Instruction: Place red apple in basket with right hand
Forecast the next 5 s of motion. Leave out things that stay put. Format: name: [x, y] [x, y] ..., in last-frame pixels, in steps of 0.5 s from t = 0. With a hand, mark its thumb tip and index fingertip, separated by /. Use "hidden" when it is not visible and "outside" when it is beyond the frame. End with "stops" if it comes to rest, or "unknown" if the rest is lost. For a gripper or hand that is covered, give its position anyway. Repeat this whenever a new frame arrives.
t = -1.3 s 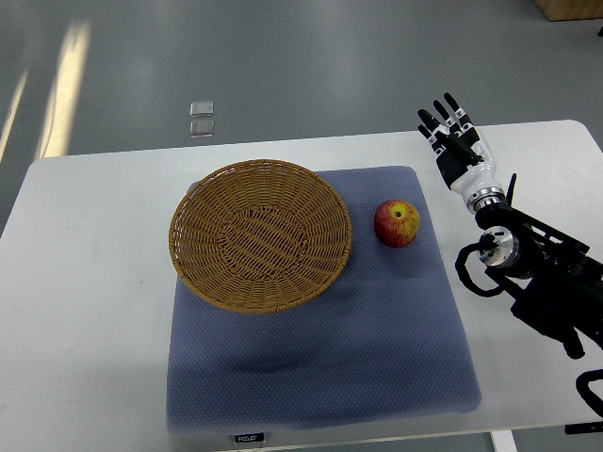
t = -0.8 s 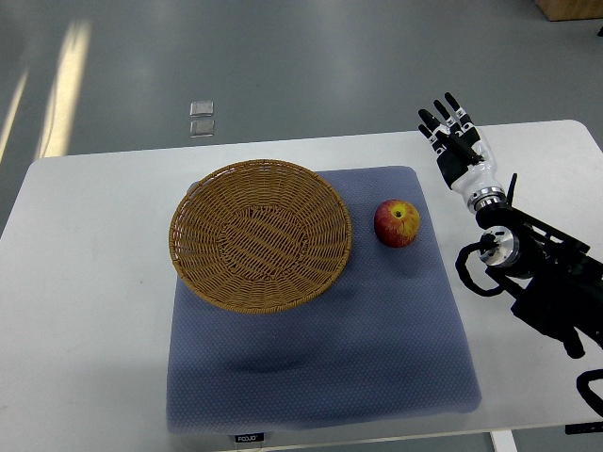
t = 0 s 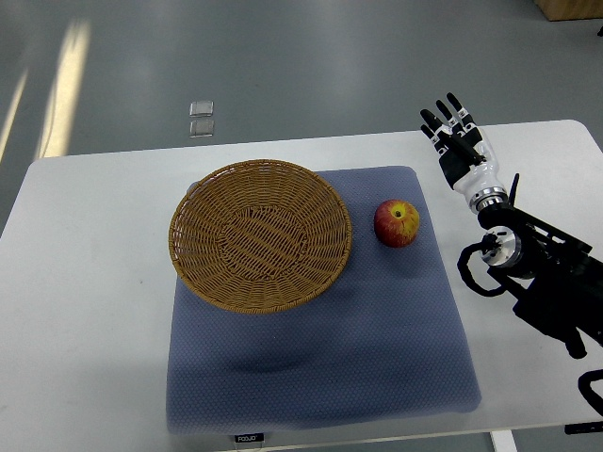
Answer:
red apple: [397, 223] [397, 223] [397, 223] [397, 223] [397, 223] [397, 223] [396, 223] [392, 195] [347, 184] [276, 195] [265, 218]
white and black robot hand: [423, 113]/[449, 94] [448, 105]/[474, 82] [431, 125]/[444, 73] [409, 165]/[400, 103] [410, 203]/[380, 153] [411, 242]/[359, 204] [408, 246]/[361, 215] [405, 216]/[363, 188] [362, 204]/[318, 177] [293, 214]/[245, 188] [281, 238]/[233, 212]

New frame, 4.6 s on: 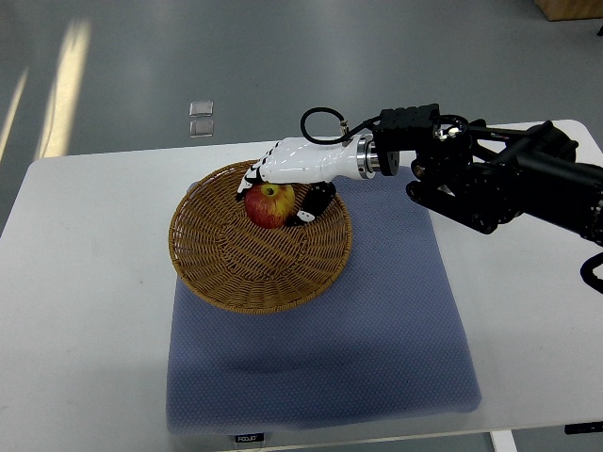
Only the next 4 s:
red apple: [269, 203] [263, 223] [261, 230] stops
white and black robot hand: [286, 223]/[237, 198] [279, 243]/[232, 217] [278, 247]/[227, 218] [284, 238]/[230, 201] [303, 193]/[255, 141] [323, 149]/[301, 82] [351, 91]/[371, 28] [379, 97]/[406, 65] [390, 97]/[415, 72]

